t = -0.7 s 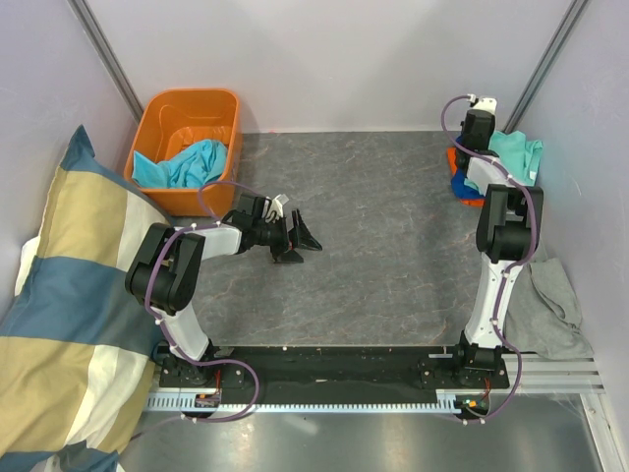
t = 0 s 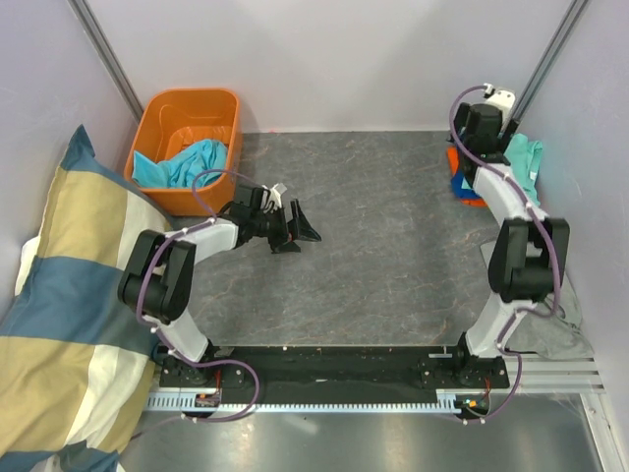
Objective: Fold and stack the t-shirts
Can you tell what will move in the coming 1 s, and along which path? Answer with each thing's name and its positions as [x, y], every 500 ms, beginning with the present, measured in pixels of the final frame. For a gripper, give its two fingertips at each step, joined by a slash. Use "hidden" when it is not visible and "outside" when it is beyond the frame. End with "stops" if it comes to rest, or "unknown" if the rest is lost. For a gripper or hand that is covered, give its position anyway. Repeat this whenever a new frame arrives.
robot's left gripper: [300, 249]/[319, 239] [277, 223]/[301, 218] [247, 244]/[275, 238]
robot's right gripper: [463, 130]/[494, 140] [398, 197]/[432, 200] [400, 244]/[433, 247]

